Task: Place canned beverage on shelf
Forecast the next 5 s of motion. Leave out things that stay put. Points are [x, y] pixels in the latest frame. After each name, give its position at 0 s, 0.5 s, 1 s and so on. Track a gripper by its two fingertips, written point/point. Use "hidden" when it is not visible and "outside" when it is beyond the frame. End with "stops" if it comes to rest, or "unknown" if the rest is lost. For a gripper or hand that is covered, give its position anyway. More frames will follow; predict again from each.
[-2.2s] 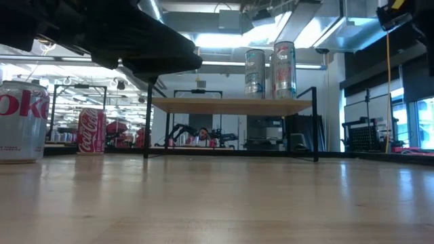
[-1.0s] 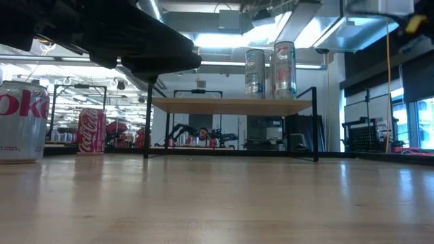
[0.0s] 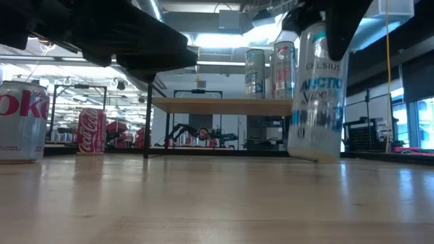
silver Celsius Arctic Vibe can: [320, 91] [321, 105] [320, 106] [320, 106] [320, 106] [320, 106] [305, 85] [267, 34] [260, 44] [257, 63] [256, 68]
robot's left gripper: [195, 58]/[185, 45] [195, 57]/[185, 43] [195, 57]/[185, 43] [197, 59]/[190, 47] [197, 59]/[190, 47] [196, 59]/[189, 46] [196, 59]/[189, 46] [198, 61]/[192, 48] [199, 61]/[192, 49] [202, 64]/[197, 53] [202, 65]/[196, 55]
robot's right gripper: [331, 60]/[313, 69] [338, 69]/[308, 82] [357, 19]/[323, 40] outside/[312, 25] [318, 16]/[299, 45] [317, 56]/[297, 74] [302, 47]/[290, 59] outside [251, 24]/[255, 30] [248, 42]/[252, 47] [247, 47]/[251, 52]

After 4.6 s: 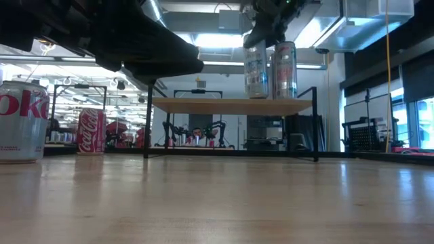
robot's left gripper: [202, 65]/[196, 54] [202, 65]/[196, 55] [202, 65]/[196, 55] [204, 56]/[199, 45] [218, 60]/[217, 52] [149, 38]/[155, 33] [110, 68]/[119, 71] [105, 78]/[114, 82] [102, 82]/[112, 86] [96, 86]/[111, 90] [90, 93]/[108, 99]
robot's right gripper: [247, 45]/[252, 50] [246, 47]/[251, 52] [247, 46]/[254, 50] [268, 1]/[269, 16] [281, 37]/[273, 45] [278, 53]/[271, 57] [287, 54]/[276, 63] stops

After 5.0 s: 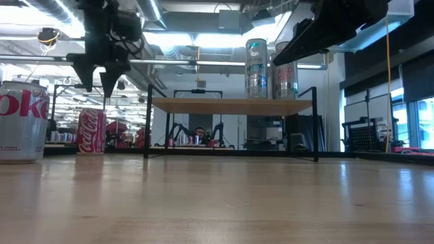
red Coca-Cola can: [91, 131] [95, 131] [99, 130] [102, 129] [108, 106] [141, 63] [171, 59] [201, 66] [210, 70] [212, 76] [218, 79]
robot's left gripper: [90, 93]/[108, 99] [85, 108]/[102, 114] [84, 124]/[101, 128] [96, 125]/[108, 127] [101, 104]/[108, 100] [132, 66]/[138, 55] [180, 41]/[190, 34] [201, 67]/[213, 60] [201, 69]/[213, 63] [204, 78]/[216, 73] [210, 79]/[222, 73]
robot's right gripper: [285, 56]/[275, 62] [285, 56]/[275, 62] [285, 56]/[275, 62] [285, 56]/[275, 62] [284, 55]/[274, 61] [285, 55]/[274, 61] [292, 54]/[277, 63] [290, 68]/[276, 75] stops

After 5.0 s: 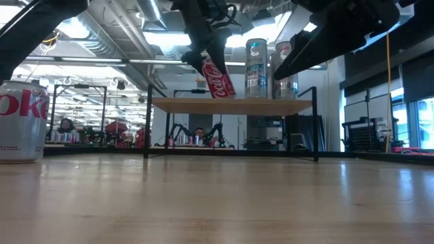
robot's left gripper: [210, 79]/[222, 73] [211, 79]/[223, 73] [212, 79]/[226, 72] [213, 74]/[227, 66] [189, 60]/[201, 56] [194, 85]/[206, 85] [196, 74]/[207, 73] [183, 25]/[193, 9] [66, 38]/[73, 0] outside outside
robot's right gripper: [289, 70]/[275, 77] [289, 69]/[275, 77] [289, 69]/[275, 77] [289, 69]/[275, 77] [289, 69]/[275, 77] [290, 70]/[275, 76] [290, 70]/[275, 76] [284, 62]/[270, 70] [282, 26]/[263, 50] [296, 27]/[270, 66] [290, 20]/[265, 61]

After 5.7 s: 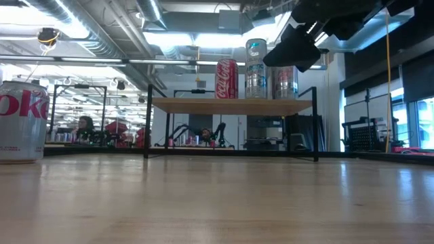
red Coca-Cola can: hidden hidden hidden [56, 67] [135, 36] [154, 45] [174, 55] [198, 58] [218, 47] [226, 67] [228, 73]
robot's left gripper: outside outside outside [70, 32]/outside [136, 29]/[122, 0] [155, 30]/[144, 9] [174, 35]/[169, 21] [204, 48]/[205, 40] [222, 32]/[225, 23] [228, 61]/[230, 53] [226, 67]/[229, 61]
robot's right gripper: [290, 20]/[265, 61] [290, 20]/[265, 61] [291, 21]/[265, 61] [271, 52]/[251, 88] [198, 38]/[196, 56] [166, 75]/[167, 77] [179, 69]/[179, 69] [274, 28]/[273, 29] [288, 20]/[288, 20] [284, 26]/[284, 26] [284, 27]/[284, 27]

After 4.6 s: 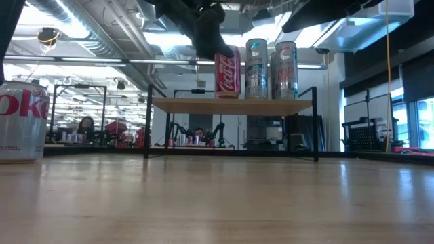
silver Diet Coke can: [19, 122] [19, 122] [19, 122] [19, 122] [19, 122] [19, 122] [19, 122] [19, 122] [17, 122] [19, 120] [31, 115]
robot's left gripper: [229, 62]/[231, 55] [227, 69]/[230, 63] [229, 69]/[232, 62] [222, 53]/[227, 45] [182, 44]/[181, 26] [116, 57]/[116, 40] [83, 78]/[79, 64] [54, 84]/[50, 74] [37, 91]/[29, 84] [20, 105]/[11, 102] [21, 107]/[11, 106]
robot's right gripper: [284, 27]/[284, 27] [284, 27]/[284, 27] [284, 27]/[284, 27] [284, 27]/[284, 27] [283, 24]/[283, 24] [280, 22]/[280, 23] [279, 22]/[279, 23] [278, 26]/[278, 26] [278, 26]/[278, 26] [277, 23]/[276, 23] [277, 23]/[276, 23]

